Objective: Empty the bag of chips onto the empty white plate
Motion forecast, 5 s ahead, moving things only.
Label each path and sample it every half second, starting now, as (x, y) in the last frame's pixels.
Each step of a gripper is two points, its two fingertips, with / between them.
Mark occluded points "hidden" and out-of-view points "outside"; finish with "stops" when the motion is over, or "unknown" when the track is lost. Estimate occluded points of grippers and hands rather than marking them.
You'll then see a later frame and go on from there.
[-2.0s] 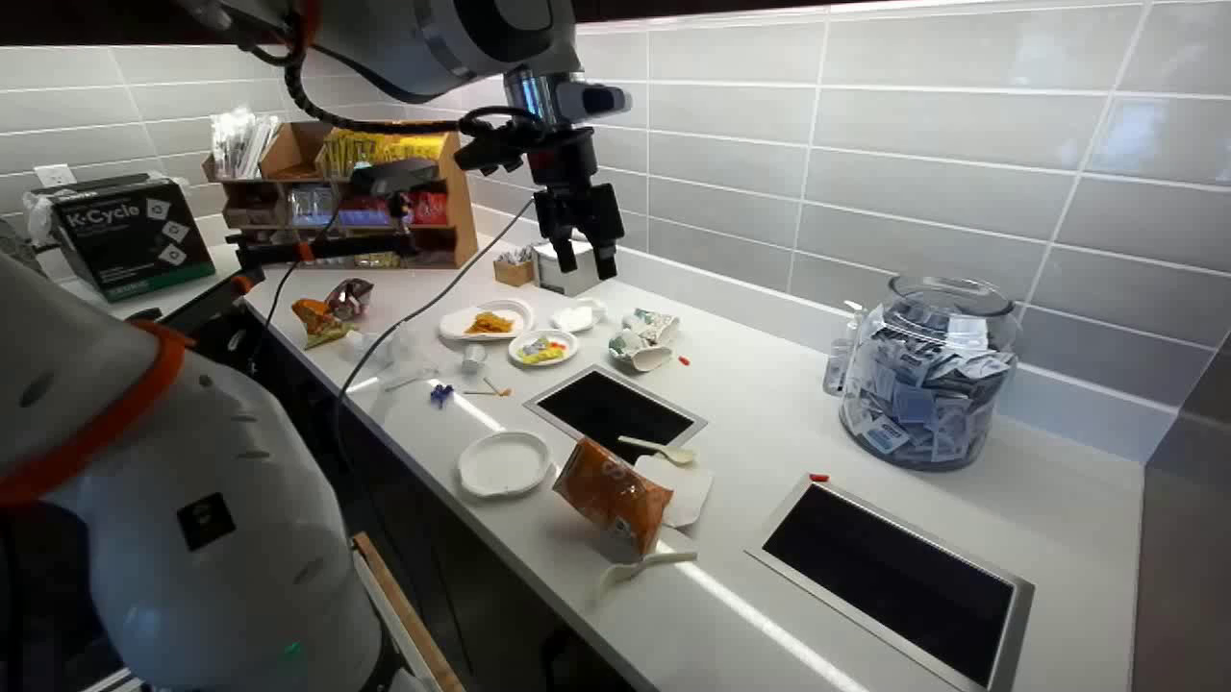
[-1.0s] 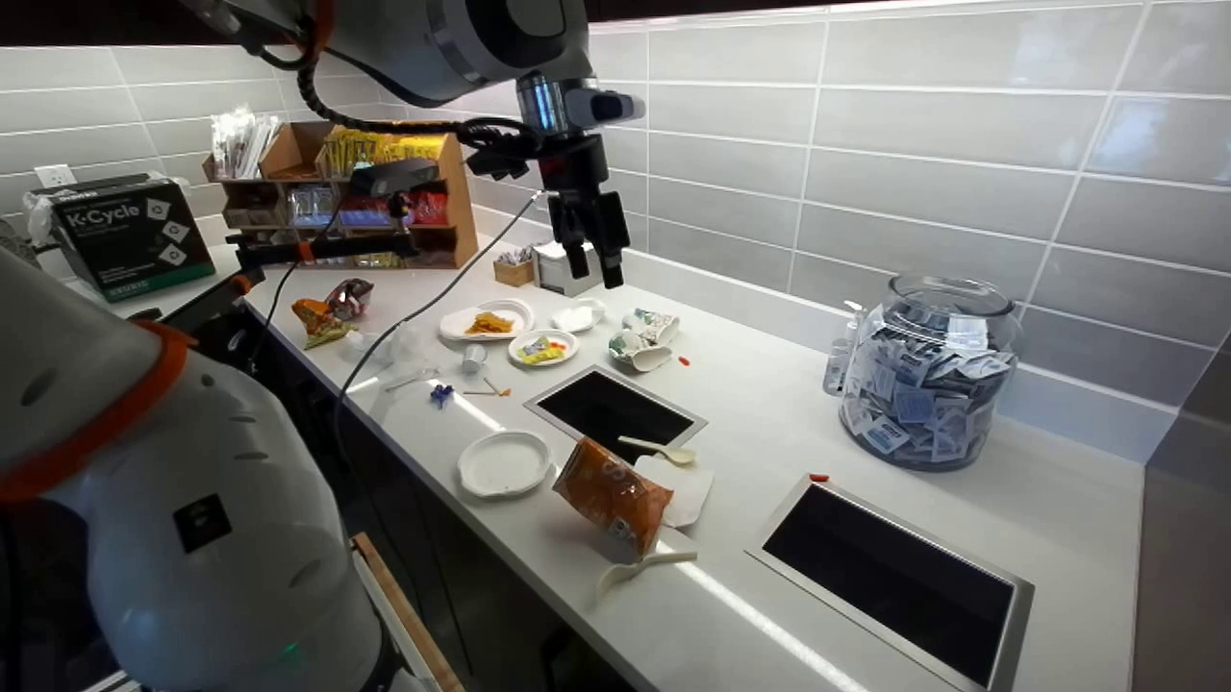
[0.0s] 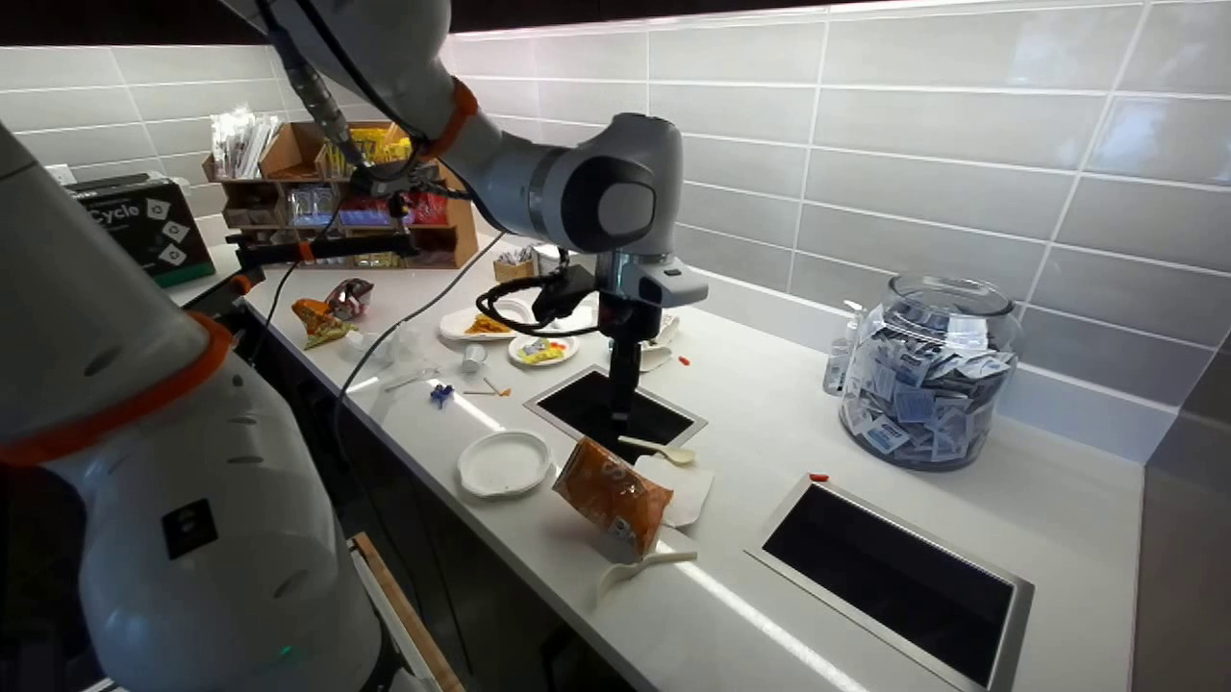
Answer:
orange chip bag: (614, 496) (614, 496) (614, 496) (614, 496) (608, 495) (618, 477) (613, 434) (589, 400) (593, 392) (590, 378) (567, 355)
gripper: (621, 432)/(623, 399) (625, 458)/(632, 420) (624, 476)/(634, 437) (621, 496)/(634, 458) (624, 497)/(630, 479) (640, 480)/(640, 480) (637, 423)/(637, 423) (612, 394)/(612, 394) (615, 385)/(615, 384) (608, 354)/(608, 353) (569, 326)/(569, 326)

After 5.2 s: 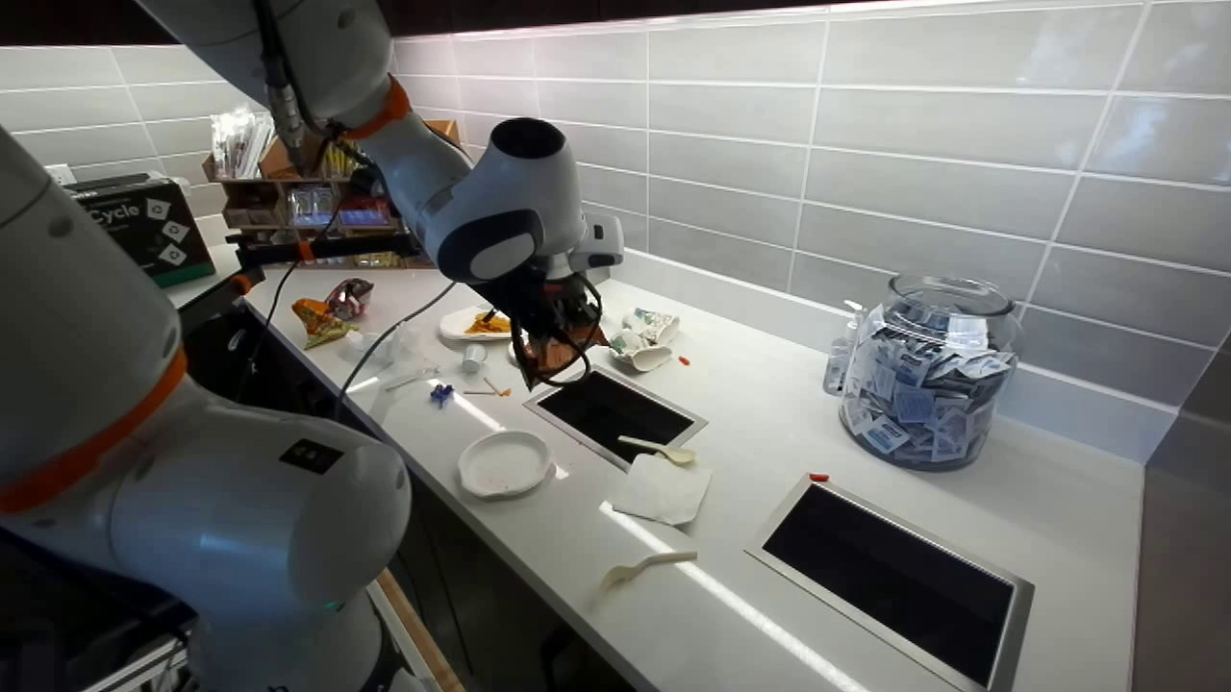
orange chip bag: (558, 346) (542, 337) (520, 320) (500, 313) (484, 308) (474, 304) (467, 303) stops
orange chips: hidden hidden hidden hidden hidden hidden (505, 389) (541, 427) stops
gripper: (569, 327)/(569, 327) (551, 319)/(550, 319) (536, 303)/(536, 302) (518, 295)/(517, 295) (499, 290)/(499, 290) (500, 291)/(499, 291) (479, 288)/(479, 288) (488, 293)/(487, 293) (480, 286)/(480, 286) stops

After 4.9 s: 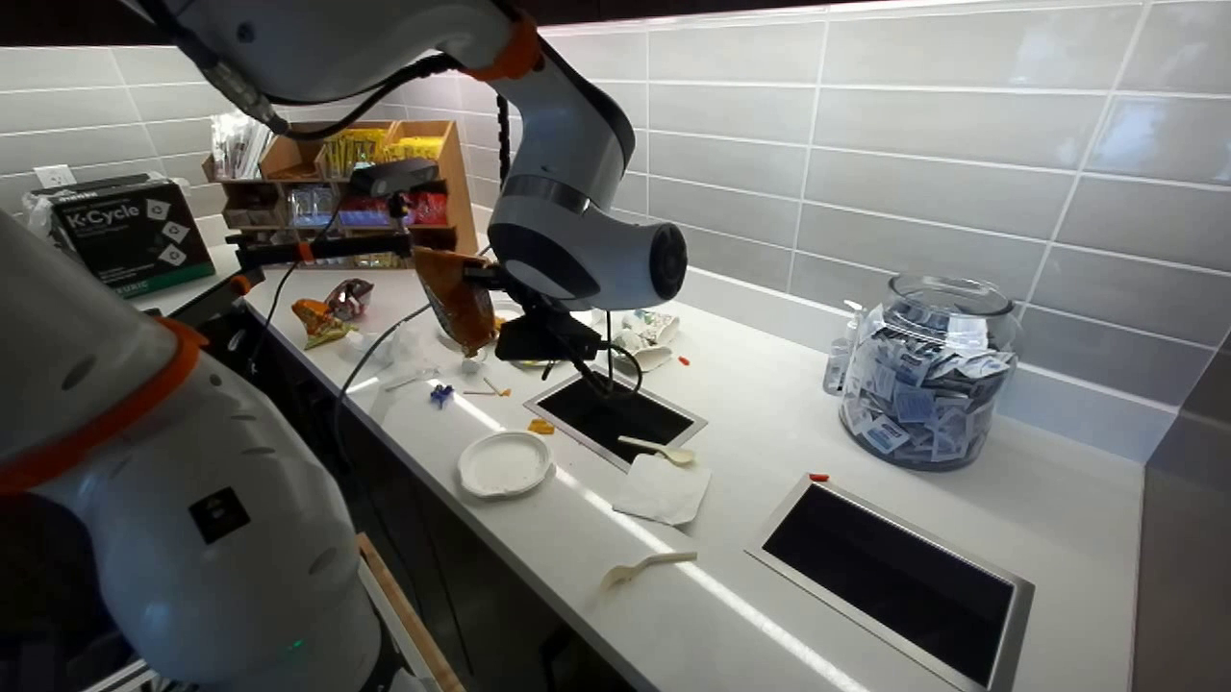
orange chips: (541, 427) (541, 427) (541, 427) (542, 429) (544, 430) (538, 434) (524, 440) (512, 446) stops

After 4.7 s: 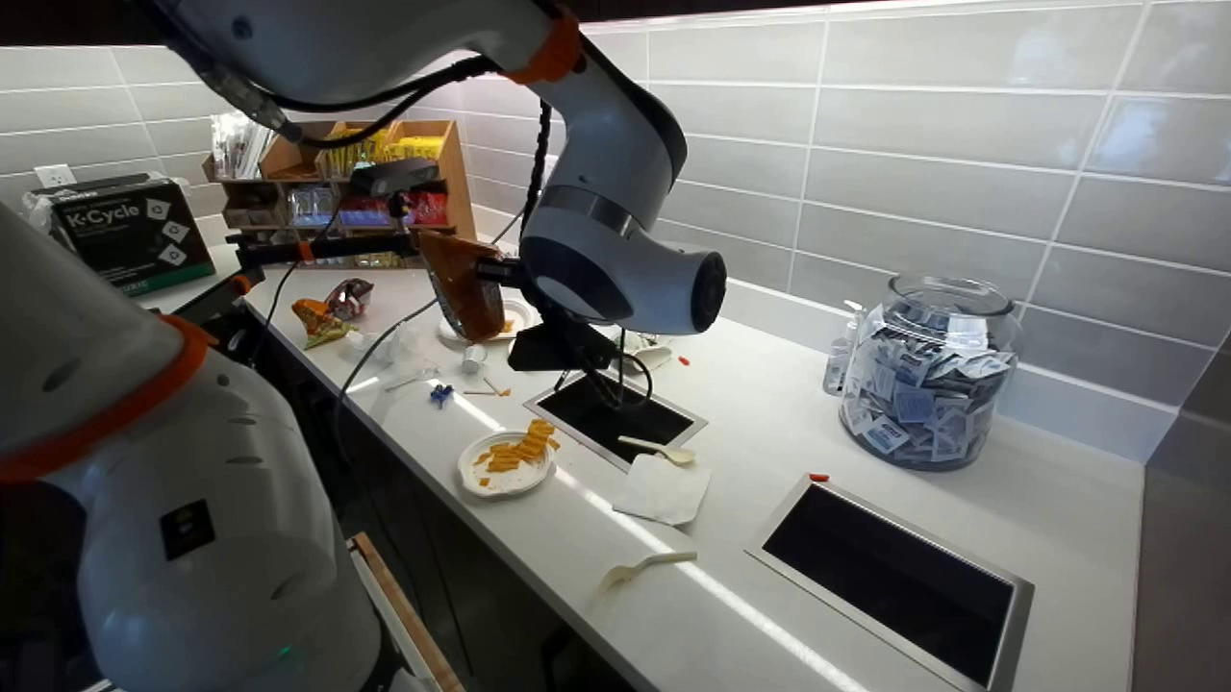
orange chip bag: (464, 286) (477, 288) (495, 292) (532, 313) (577, 350) (607, 381) (635, 418) (652, 467) (646, 493) (643, 514) (644, 521)
gripper: (480, 276)/(480, 276) (488, 280)/(488, 280) (509, 280)/(509, 279) (544, 294)/(543, 294) (593, 339)/(593, 339) (600, 349)/(599, 349) (647, 394)/(647, 394) (666, 439)/(665, 439) (658, 471)/(658, 471) (664, 488)/(648, 473) (684, 477)/(649, 443)

